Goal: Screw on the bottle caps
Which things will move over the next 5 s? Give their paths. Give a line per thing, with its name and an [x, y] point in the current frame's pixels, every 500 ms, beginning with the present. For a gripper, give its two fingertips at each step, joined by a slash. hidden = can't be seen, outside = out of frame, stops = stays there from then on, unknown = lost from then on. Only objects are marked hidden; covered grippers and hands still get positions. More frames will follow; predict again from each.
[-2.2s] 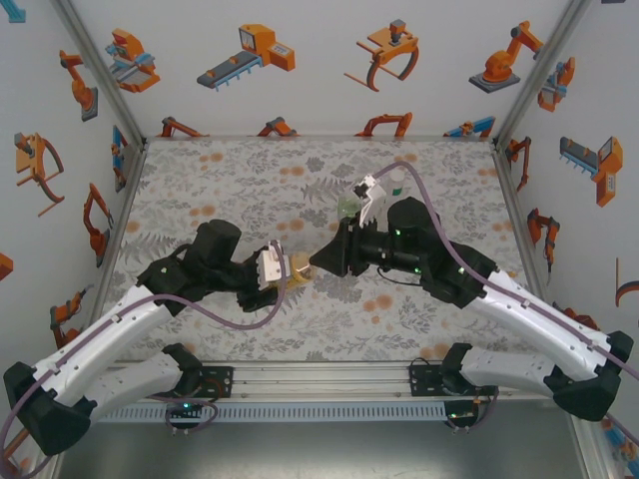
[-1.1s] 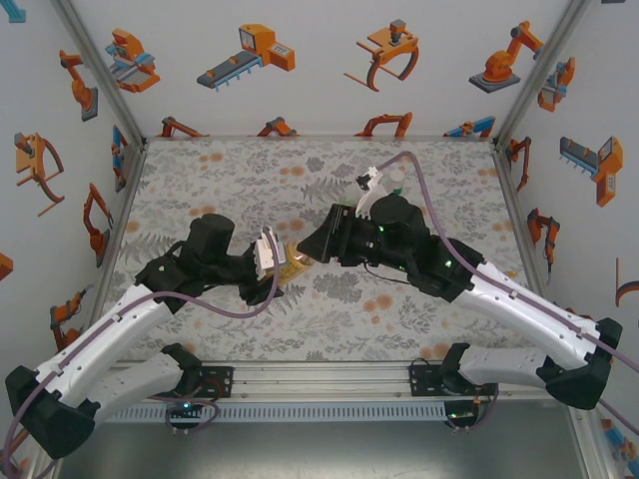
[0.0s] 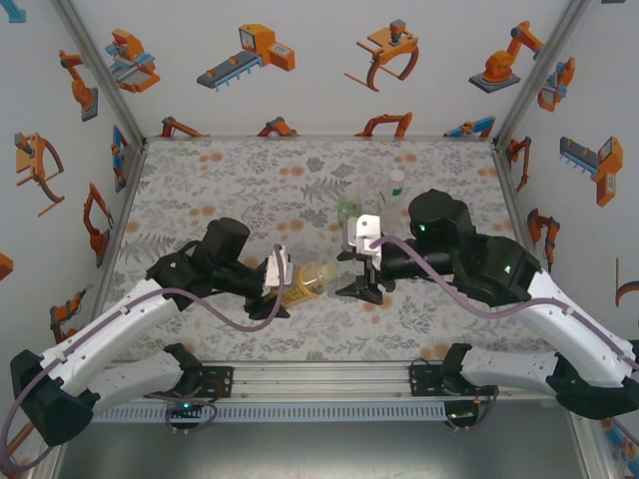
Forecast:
yellow drink bottle: [302, 284] [302, 286] [301, 286] [291, 275] [287, 270] [294, 276] [296, 280] [297, 283] [298, 284] [294, 280] [289, 272]
pale yellow bottle cap: [329, 272] [329, 274] [327, 275] [316, 261] [310, 253] [317, 263] [320, 268] [320, 272] [321, 273] [319, 267] [312, 257]
robot's left gripper: [300, 288]/[298, 310] [301, 290]/[298, 312] [300, 290]/[297, 312] [287, 276]/[290, 297] [280, 269]/[285, 289] [294, 277]/[295, 299] [298, 284]/[297, 306] [298, 285]/[297, 308] [298, 287]/[296, 309] [295, 282]/[295, 304] [286, 272]/[289, 293]
robot's right gripper: [328, 284]/[329, 255] [320, 282]/[320, 259] [318, 277]/[318, 261] [311, 245]/[320, 240] [313, 231]/[322, 234] [325, 246]/[337, 227] [319, 282]/[318, 252] [313, 282]/[311, 261] [309, 279]/[308, 262] [307, 261]/[312, 248] [310, 235]/[320, 236]

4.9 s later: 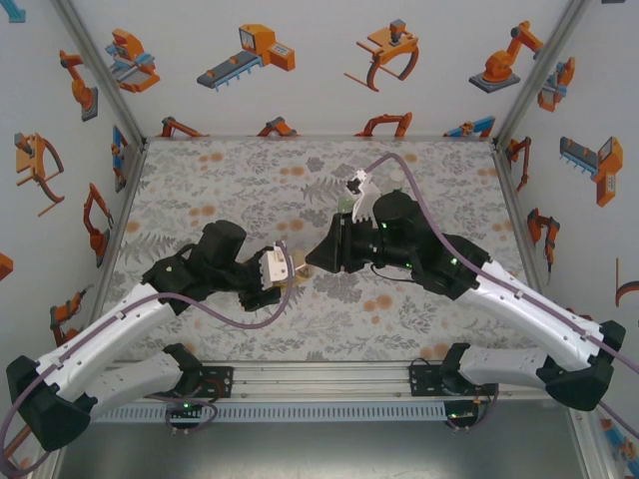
yellow drink bottle: [289, 272] [290, 271] [295, 278] [298, 283] [298, 282] [295, 278] [290, 271] [291, 272] [295, 279] stops
pale yellow bottle cap: [313, 257] [310, 255] [318, 264] [323, 270] [323, 270] [320, 265] [313, 255] [315, 258] [318, 267] stops
robot's left gripper: [287, 273]/[290, 294] [291, 272]/[293, 293] [298, 281]/[298, 302] [301, 288]/[299, 310] [301, 289]/[298, 311] [292, 278]/[293, 300] [283, 267]/[287, 289] [292, 271]/[294, 293] [299, 285]/[298, 307] stops
robot's right gripper: [309, 237]/[318, 236] [307, 233]/[326, 234] [324, 258]/[335, 231] [315, 280]/[313, 251] [312, 278]/[310, 260] [307, 256]/[313, 245] [314, 232]/[323, 235] [318, 232]/[337, 227] [323, 270]/[328, 239] [310, 277]/[309, 252] [307, 273]/[306, 257]

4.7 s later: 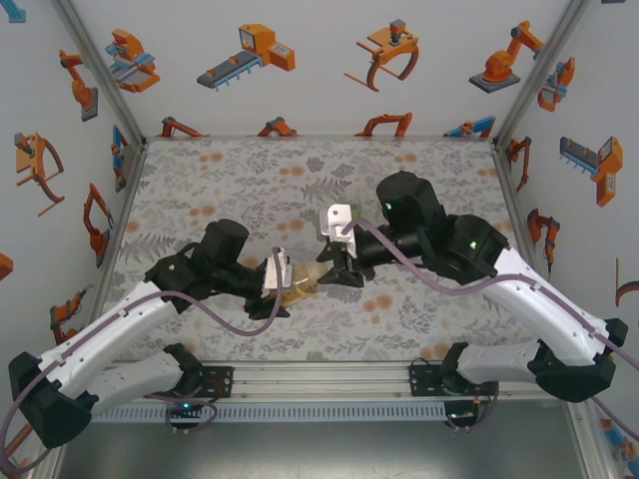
yellow drink bottle: [297, 282] [296, 281] [287, 269] [287, 266] [293, 276] [299, 285] [299, 286] [298, 286] [292, 275] [286, 263] [286, 262]
pale yellow bottle cap: [321, 270] [319, 268] [313, 255] [312, 250] [318, 262] [323, 272] [323, 273] [323, 272] [317, 260] [310, 246] [308, 245]
robot's left gripper: [300, 287]/[297, 309] [297, 284]/[296, 306] [284, 265]/[288, 286] [280, 262]/[286, 283] [294, 276]/[295, 298] [301, 291]/[298, 312] [302, 293]/[298, 314] [301, 294]/[297, 315] [289, 273]/[291, 294] [279, 263]/[285, 284] [281, 260]/[287, 281]
robot's right gripper: [309, 275]/[307, 255] [307, 267]/[308, 252] [310, 232]/[320, 231] [314, 228]/[323, 231] [317, 242]/[330, 224] [315, 278]/[313, 252] [314, 279]/[312, 257] [312, 274]/[311, 258] [311, 238]/[319, 233] [316, 226]/[325, 230] [308, 227]/[320, 232]

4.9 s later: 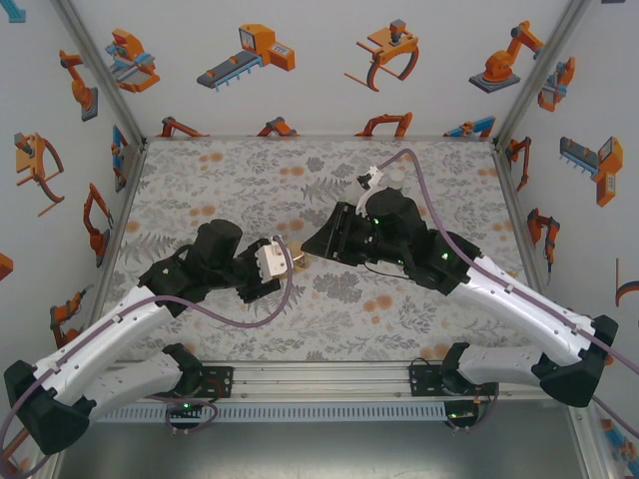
yellow drink bottle: [286, 262] [286, 262] [304, 263] [311, 229] [315, 206] stops
pale yellow bottle cap: [309, 245] [308, 245] [321, 242] [319, 206] [316, 182] stops
robot's left gripper: [281, 260]/[286, 281] [281, 260]/[286, 281] [283, 254]/[290, 283] [282, 251]/[290, 282] [282, 250]/[290, 281] [281, 248]/[289, 277] [280, 243]/[290, 275] [269, 226]/[290, 260] [226, 223]/[259, 239] [190, 237]/[225, 243] [191, 227]/[224, 229]
robot's right gripper: [310, 227]/[322, 232] [307, 227]/[317, 230] [315, 227]/[327, 229] [316, 187]/[329, 187] [305, 172]/[318, 169] [305, 173]/[319, 169] [306, 164]/[324, 158] [350, 167]/[391, 154] [419, 223]/[458, 217] [434, 242]/[470, 244] [429, 229]/[463, 231]

